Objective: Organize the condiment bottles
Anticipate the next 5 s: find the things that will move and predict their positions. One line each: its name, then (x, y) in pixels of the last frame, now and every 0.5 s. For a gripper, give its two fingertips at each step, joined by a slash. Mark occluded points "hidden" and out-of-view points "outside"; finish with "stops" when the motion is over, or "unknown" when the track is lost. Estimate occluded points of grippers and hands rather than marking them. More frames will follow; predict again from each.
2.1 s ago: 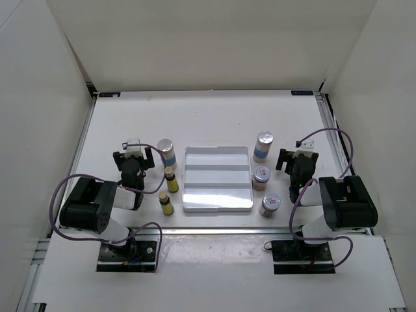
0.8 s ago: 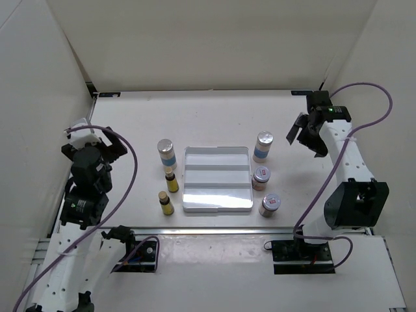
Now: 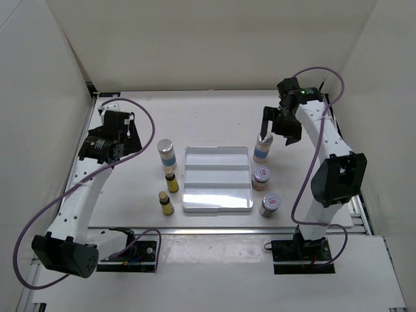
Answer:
tall blue-label shaker with silver lid: (263, 147) (264, 143) (266, 139) (238, 137) (237, 149) stops
tall blue-label shaker with silver lid: (167, 154) (167, 154) (167, 154) (167, 154) (167, 154) (167, 154) (167, 154) (167, 154) (168, 154) (178, 152) (190, 150)
robot's left gripper: (108, 152)/(132, 146) (111, 154)/(135, 149) (110, 156)/(134, 151) (110, 156)/(134, 150) (114, 155)/(138, 150) (133, 150)/(157, 148) (148, 144)/(170, 145) (157, 142)/(178, 142) (159, 147)/(174, 147) (161, 113)/(178, 114) (190, 132)/(205, 134)
robot's right gripper: (263, 140)/(286, 144) (255, 138)/(273, 140) (260, 139)/(275, 139) (230, 138)/(244, 136) (231, 148)/(245, 146) (231, 147)/(253, 143) (229, 126)/(252, 125) (239, 129)/(262, 131) (242, 127)/(265, 131) (250, 132)/(272, 137) (256, 143)/(279, 148)

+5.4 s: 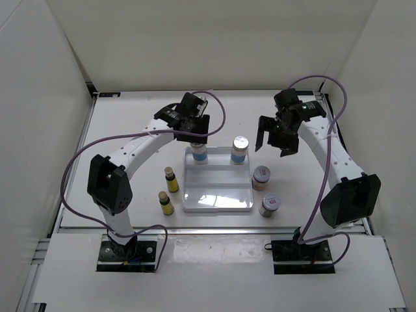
short jar of pinkish-brown spice: (261, 178) (261, 178) (261, 178) (260, 176) (260, 176) (260, 175) (261, 173) (261, 173) (262, 172) (264, 170) (268, 166)
robot's left gripper: (191, 140)/(206, 142) (187, 135)/(208, 139) (159, 112)/(184, 115) (151, 122)/(175, 127) (150, 126)/(174, 131) (150, 128)/(174, 133) (150, 128)/(173, 133) (150, 128)/(173, 133) (149, 131)/(173, 136) stops
robot's right gripper: (257, 150)/(280, 155) (257, 162)/(280, 166) (250, 175)/(271, 175) (249, 173)/(271, 172) (252, 170)/(271, 168) (249, 172)/(270, 170) (251, 172)/(273, 170) (253, 170)/(275, 168) (255, 168)/(277, 169) (255, 168)/(274, 172) (265, 160)/(280, 164)

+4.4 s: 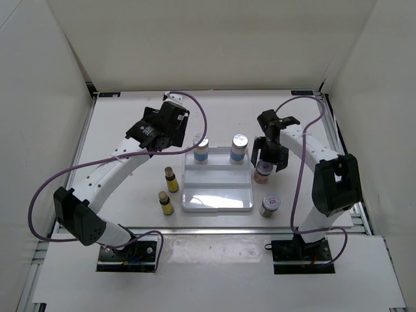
short jar of pinkish-brown spice: (263, 172) (268, 168) (265, 159) (252, 164) (244, 170) (241, 173) stops
robot's left gripper: (150, 131)/(173, 137) (149, 131)/(172, 137) (149, 131)/(173, 137) (153, 134)/(177, 141) (157, 138)/(180, 146) (155, 139)/(179, 146) (155, 139)/(179, 146) (155, 142)/(180, 146) (148, 175)/(172, 170) (147, 194)/(170, 186) (146, 192)/(170, 188)
robot's right gripper: (256, 166)/(276, 170) (261, 166)/(276, 170) (260, 154)/(276, 160) (247, 157)/(258, 168) (237, 166)/(248, 177) (235, 164)/(249, 178) (246, 149)/(261, 167) (260, 161)/(283, 173) (268, 189)/(293, 198) (260, 194)/(283, 202) (257, 202)/(273, 205)

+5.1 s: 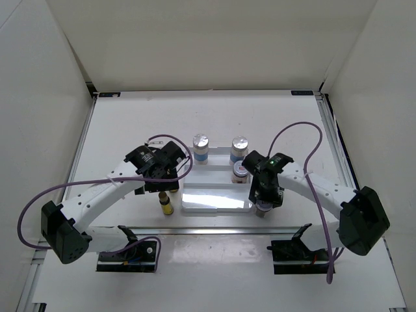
short jar of dark spice: (263, 205) (247, 183) (218, 168) (202, 171) stops
small yellow-label bottle: (166, 203) (166, 203) (166, 203) (166, 203) (166, 203) (166, 203) (166, 203) (166, 203) (166, 203) (166, 204) (181, 194)
robot's left gripper: (145, 192)/(169, 189) (142, 187)/(167, 186) (143, 187)/(167, 185) (142, 187)/(166, 185) (142, 187)/(166, 185) (142, 185)/(166, 183) (144, 187)/(168, 184) (153, 193)/(173, 190) (156, 197)/(171, 195) (159, 198)/(168, 197) (169, 186)/(178, 186)
robot's right gripper: (256, 202)/(273, 206) (241, 176)/(260, 178) (203, 174)/(218, 170) (195, 172)/(210, 168) (192, 172)/(212, 168) (207, 154)/(234, 150) (283, 180)/(309, 180) (294, 176)/(318, 180) (300, 174)/(324, 180) (306, 178)/(333, 180) (312, 178)/(340, 182)

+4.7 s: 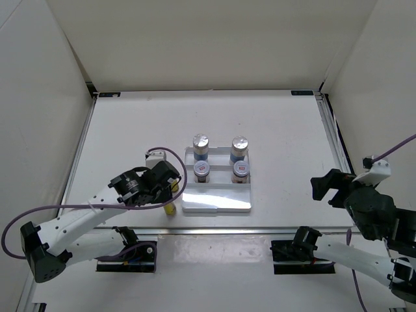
small yellow-label bottle: (168, 202) (191, 187) (219, 188) (240, 190) stops
small yellow-label bottle: (171, 180) (171, 180) (171, 180) (171, 180) (171, 180) (171, 180) (171, 180) (171, 180) (174, 177) (186, 170) (197, 177)
robot's left gripper: (161, 195)/(170, 194) (182, 180)/(191, 180) (224, 181)/(233, 183) (238, 183)/(247, 185) (232, 180)/(255, 185) (175, 159)/(200, 157) (153, 166)/(175, 161) (163, 170)/(175, 168) (166, 173)/(174, 172) (179, 159)/(188, 159) (200, 179)/(209, 180)
robot's right gripper: (313, 178)/(340, 181) (322, 179)/(347, 184) (319, 177)/(342, 182) (317, 176)/(341, 182) (314, 175)/(339, 181) (314, 175)/(339, 181) (314, 175)/(339, 181) (315, 176)/(340, 181) (319, 176)/(343, 182) stops

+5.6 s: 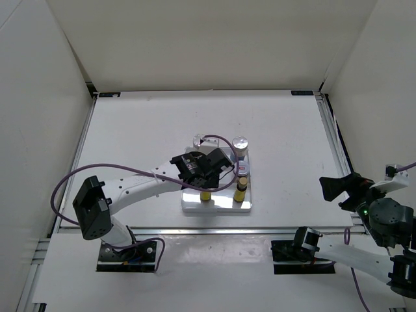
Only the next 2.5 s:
robot's left gripper: (201, 180)/(214, 181) (184, 163)/(208, 166) (115, 159)/(142, 156) (118, 166)/(144, 163) stops
robot's right gripper: (322, 177)/(345, 183) (319, 176)/(342, 182) (302, 176)/(329, 178) (280, 188)/(307, 179) (281, 188)/(307, 179) (284, 186)/(311, 178)

